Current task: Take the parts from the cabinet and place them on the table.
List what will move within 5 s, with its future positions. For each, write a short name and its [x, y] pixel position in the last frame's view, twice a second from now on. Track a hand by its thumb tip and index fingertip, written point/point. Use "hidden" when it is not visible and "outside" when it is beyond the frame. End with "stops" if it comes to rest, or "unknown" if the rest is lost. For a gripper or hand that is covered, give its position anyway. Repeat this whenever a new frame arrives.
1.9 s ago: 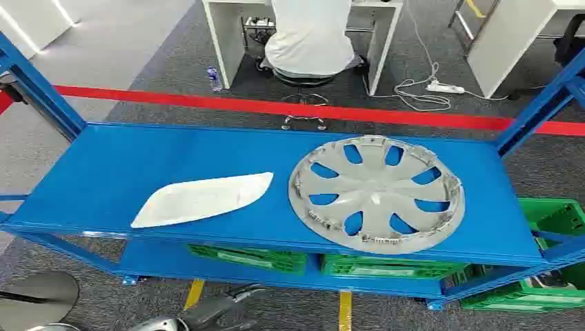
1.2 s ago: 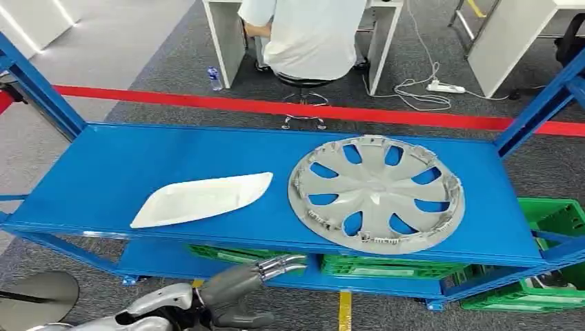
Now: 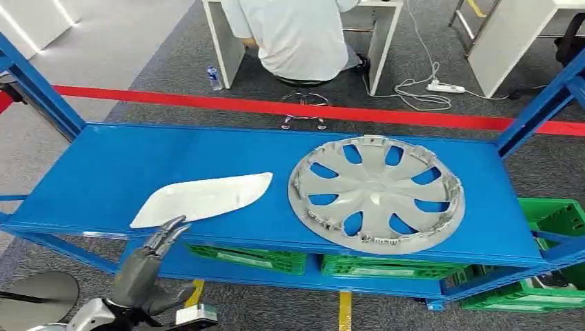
white curved plastic cover: [202, 199] [202, 199] [202, 199] [201, 199] [201, 198] [201, 198] [201, 199] [201, 201] [200, 202] [194, 194] [188, 191]
left robot hand: [195, 288]/[191, 225] [184, 274]/[151, 218] [176, 257]/[145, 204] [169, 240]/[139, 190] [164, 227]/[139, 178] [172, 228]/[163, 174] [178, 230]/[177, 180] [184, 234]/[188, 190] [189, 237]/[200, 199] [195, 218]/[197, 210] [191, 210]/[193, 204]

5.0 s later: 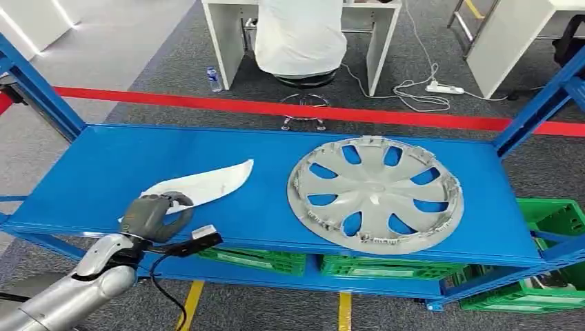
white curved plastic cover: [188, 191] [183, 186] [174, 170] [166, 155] [159, 148] [154, 147] [154, 145] [146, 147] [148, 148] [102, 168] [72, 180]
left robot hand: [191, 210]/[193, 204] [185, 202]/[186, 195] [177, 195]/[178, 188] [169, 188]/[170, 180] [162, 184]/[164, 176] [158, 183]/[160, 176] [157, 179]/[160, 173] [151, 180]/[153, 174] [153, 182]/[154, 176] [111, 200]/[112, 194] [80, 214]/[81, 207]

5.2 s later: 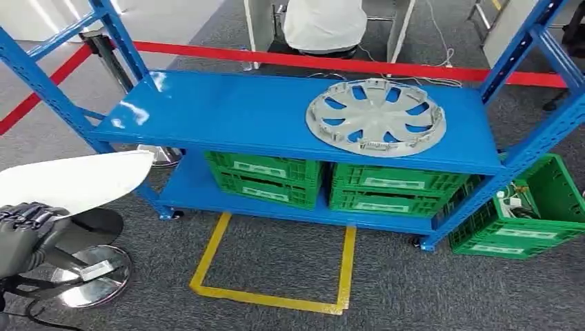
white curved plastic cover: [60, 185] [44, 179] [46, 173] [50, 169] [54, 169] [56, 171] [54, 175] [55, 175] [67, 176] stops
left robot hand: [68, 219]/[69, 212] [48, 214]/[49, 207] [47, 207]/[49, 201] [50, 203]/[52, 197] [56, 204]/[58, 197] [61, 206]/[62, 200] [59, 210]/[60, 204] [60, 209]/[61, 203] [72, 209]/[72, 204] stops

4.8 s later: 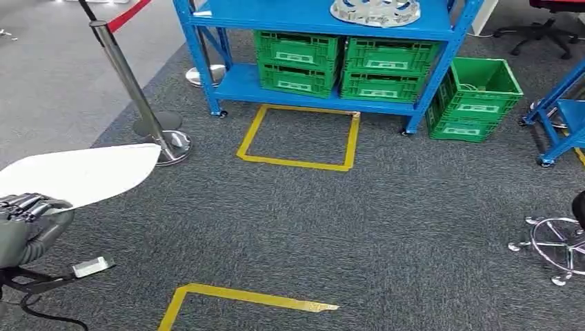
standing person's hand: outside outside outside outside outside [31, 75]/[25, 78] [105, 53]/[100, 54] [172, 48]/[168, 49] [242, 41]/[238, 41] [293, 41]/[289, 41] [349, 41]/[345, 40]

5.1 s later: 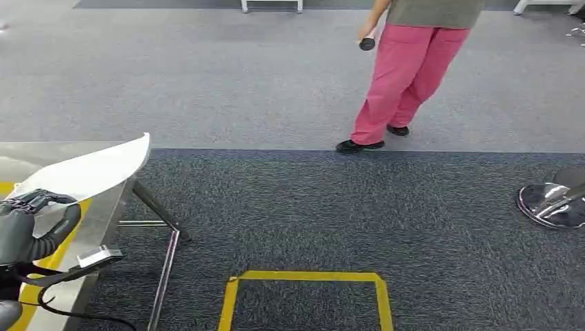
white curved plastic cover: [80, 176] [81, 177] [93, 184] [99, 187] [102, 189] [102, 191] [101, 193] [101, 193] [100, 193] stops
left robot hand: [77, 205]/[77, 200] [78, 207]/[78, 202] [86, 210]/[84, 203] [90, 210]/[88, 204] [93, 211]/[91, 205] [94, 213]/[91, 206] [92, 214]/[89, 207] [93, 213]/[90, 206] [90, 213]/[87, 206] stops
standing person's hand: [360, 41]/[356, 40] [406, 45]/[403, 43] [423, 48]/[420, 46] [422, 48]/[419, 46] [422, 49]/[419, 47] [428, 52]/[425, 50] [422, 49]/[419, 47] [430, 59]/[428, 58] [429, 63]/[426, 61] [425, 62]/[422, 60] [441, 66]/[438, 64]

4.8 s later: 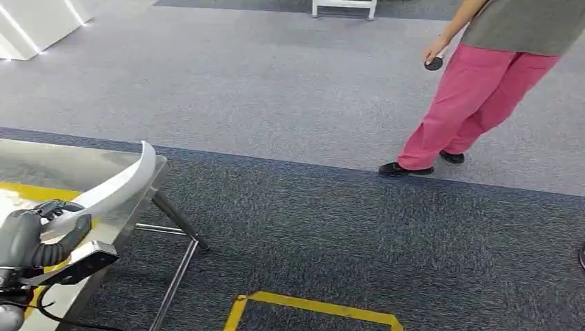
white curved plastic cover: [97, 195] [96, 194] [95, 195] [90, 197] [91, 196] [98, 196] [91, 193] [90, 190] [98, 189] [106, 188] [111, 187]
left robot hand: [88, 215]/[84, 208] [88, 214]/[84, 207] [85, 215]/[81, 207] [77, 217]/[72, 210] [76, 216]/[70, 208] [81, 215]/[76, 208] [77, 213]/[72, 206] [78, 212]/[74, 205] [88, 211]/[85, 204] [98, 211]/[95, 204] [104, 212]/[101, 205]
standing person's hand: [427, 63]/[423, 61] [463, 69]/[460, 68] [546, 96]/[543, 93] outside outside outside outside outside outside outside outside

